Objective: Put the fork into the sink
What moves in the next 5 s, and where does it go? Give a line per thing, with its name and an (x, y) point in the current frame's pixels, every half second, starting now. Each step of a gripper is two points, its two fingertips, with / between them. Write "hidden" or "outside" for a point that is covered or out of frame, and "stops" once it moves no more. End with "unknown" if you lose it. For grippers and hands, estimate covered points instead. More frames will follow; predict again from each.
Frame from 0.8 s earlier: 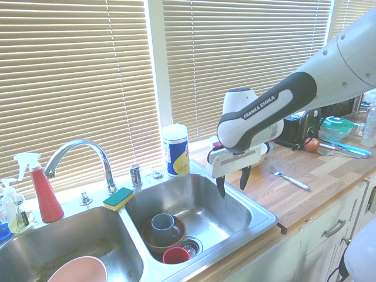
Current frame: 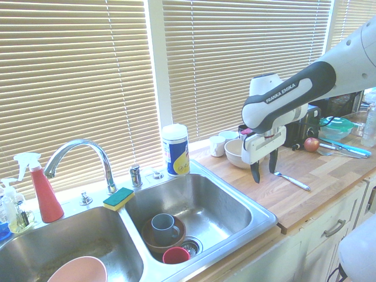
silver fork: (290, 179) (290, 179) (290, 179) (290, 179) (290, 179) (290, 179) (289, 175) (287, 163) (273, 154) (229, 172) (207, 204)
robot gripper: (257, 183)/(272, 173) (279, 181)/(293, 172) (284, 182)/(298, 175) (283, 185)/(297, 178) (285, 184)/(296, 179) (288, 183)/(295, 180) (290, 179)/(293, 177) (288, 167)/(291, 165) (272, 157)/(276, 156) (229, 175)/(233, 174) (207, 208)/(211, 206)

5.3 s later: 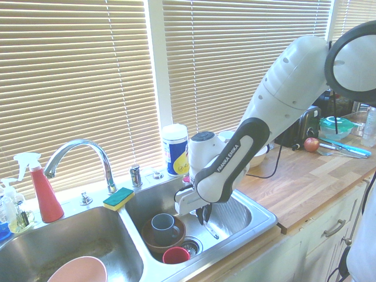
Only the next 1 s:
silver fork: (202, 222) (196, 231) (194, 234)
robot gripper: (202, 225)/(206, 223) (197, 234)/(201, 233) (197, 240)/(202, 237)

